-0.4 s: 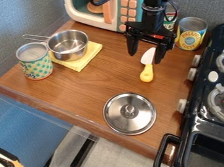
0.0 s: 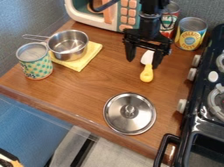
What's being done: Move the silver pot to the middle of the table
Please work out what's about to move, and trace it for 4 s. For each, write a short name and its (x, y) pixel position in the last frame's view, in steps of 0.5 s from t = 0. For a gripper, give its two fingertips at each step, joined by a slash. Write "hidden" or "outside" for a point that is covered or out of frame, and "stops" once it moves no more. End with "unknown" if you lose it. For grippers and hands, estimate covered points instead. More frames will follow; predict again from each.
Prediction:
silver pot: (68, 45) (68, 45) (68, 45) (68, 45) (68, 46) (71, 47) (86, 54) (100, 61) (114, 68)
black robot gripper: (130, 61)/(154, 69) (110, 51)/(133, 58) (91, 42)/(112, 48) (81, 40)/(102, 46) (79, 50)/(95, 55) (87, 54)/(92, 56) (101, 62)/(106, 65) (114, 71)/(119, 74) (128, 79)/(132, 82)

